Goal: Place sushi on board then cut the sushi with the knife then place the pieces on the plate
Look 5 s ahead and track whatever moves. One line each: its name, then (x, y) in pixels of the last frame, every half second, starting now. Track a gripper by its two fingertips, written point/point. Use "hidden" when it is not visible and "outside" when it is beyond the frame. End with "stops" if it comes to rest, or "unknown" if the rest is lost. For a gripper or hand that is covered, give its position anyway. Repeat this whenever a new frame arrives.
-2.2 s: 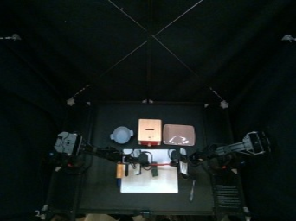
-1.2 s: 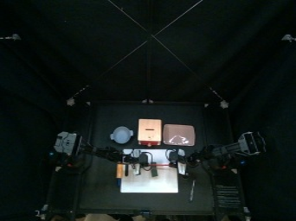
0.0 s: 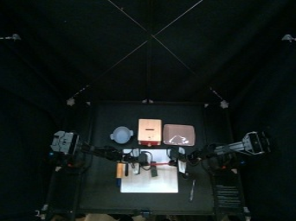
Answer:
red knife: (162, 164) (163, 164) (163, 167) (163, 167) (163, 168) (163, 168) stops
robot's left gripper: (150, 163)/(150, 166) (150, 163)/(150, 167) (149, 167)/(149, 170) (149, 168)/(149, 172) (149, 168)/(149, 172) stops
robot's right gripper: (168, 165)/(168, 163) (169, 165)/(169, 163) (169, 168)/(169, 166) (169, 169)/(169, 167) (169, 169)/(169, 167) (169, 169)/(169, 167) (169, 169)/(169, 167) stops

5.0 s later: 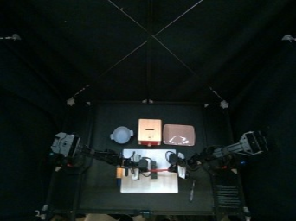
red knife: (162, 170) (163, 171) (163, 172) (162, 174) (162, 174) (162, 174) (162, 175) (161, 176) (161, 177) (162, 177) (164, 176)
robot's left gripper: (149, 171)/(148, 174) (149, 169)/(149, 173) (149, 173)/(148, 176) (148, 174)/(148, 178) (148, 175)/(147, 178) (148, 175)/(147, 178) (148, 175)/(147, 179) (147, 176)/(146, 180) (147, 178)/(146, 181) (147, 178)/(146, 181) (152, 172)/(152, 176)
robot's right gripper: (168, 171)/(168, 169) (168, 170)/(168, 169) (169, 174)/(169, 172) (169, 175)/(169, 173) (168, 176)/(168, 174) (168, 176)/(168, 174) (168, 177)/(168, 175) (167, 178)/(168, 176) (167, 180)/(167, 178) (167, 179)/(167, 177) (171, 178)/(171, 176)

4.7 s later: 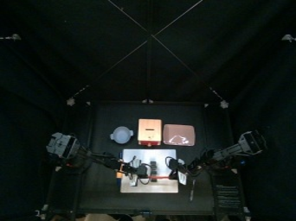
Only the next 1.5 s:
red knife: (162, 178) (166, 175) (167, 171) (165, 168)
robot's left gripper: (148, 177)/(147, 181) (154, 170)/(154, 173) (159, 165)/(158, 171) (161, 159)/(160, 168)
robot's right gripper: (168, 179)/(168, 177) (171, 176)/(171, 174) (172, 174)/(171, 172) (172, 170)/(172, 168)

